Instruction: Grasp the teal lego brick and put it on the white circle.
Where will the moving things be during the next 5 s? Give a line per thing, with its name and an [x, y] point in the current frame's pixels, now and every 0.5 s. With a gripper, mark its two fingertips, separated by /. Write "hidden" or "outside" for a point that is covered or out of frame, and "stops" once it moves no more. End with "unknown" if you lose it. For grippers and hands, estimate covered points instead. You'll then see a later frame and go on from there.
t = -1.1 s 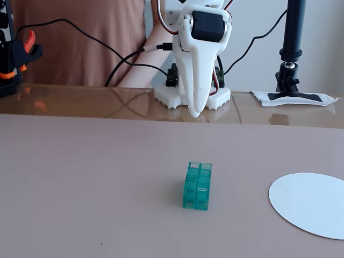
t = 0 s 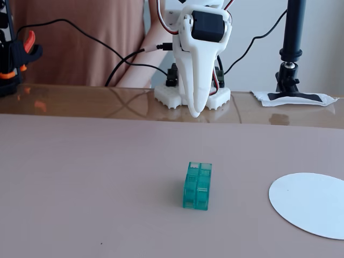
teal translucent lego brick: [197, 186] [197, 186] [197, 186] [197, 186] [197, 186] [197, 186] [197, 186] [178, 182] [203, 142] [279, 90] [321, 127]
white robot gripper: [195, 117]/[198, 111] [192, 114]/[195, 109] [188, 112]/[191, 106] [190, 80]/[192, 74] [171, 119]/[180, 117] [183, 154]/[241, 168] [178, 170]/[236, 184] [168, 180]/[197, 188] [196, 137]/[226, 155] [268, 82]/[304, 106] [313, 123]/[343, 141]

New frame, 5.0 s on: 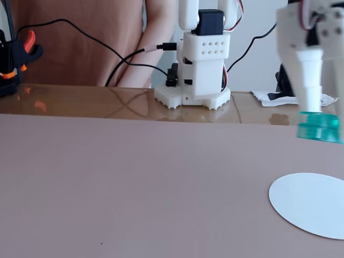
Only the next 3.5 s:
teal translucent lego brick: [321, 127] [316, 172] [316, 187] stops
white robot gripper: [313, 123]/[343, 141] [309, 163]/[338, 180] [310, 149]/[343, 159] [321, 85]/[341, 87] outside [191, 35]/[194, 27] [189, 82]/[193, 76] [188, 111]/[192, 106]

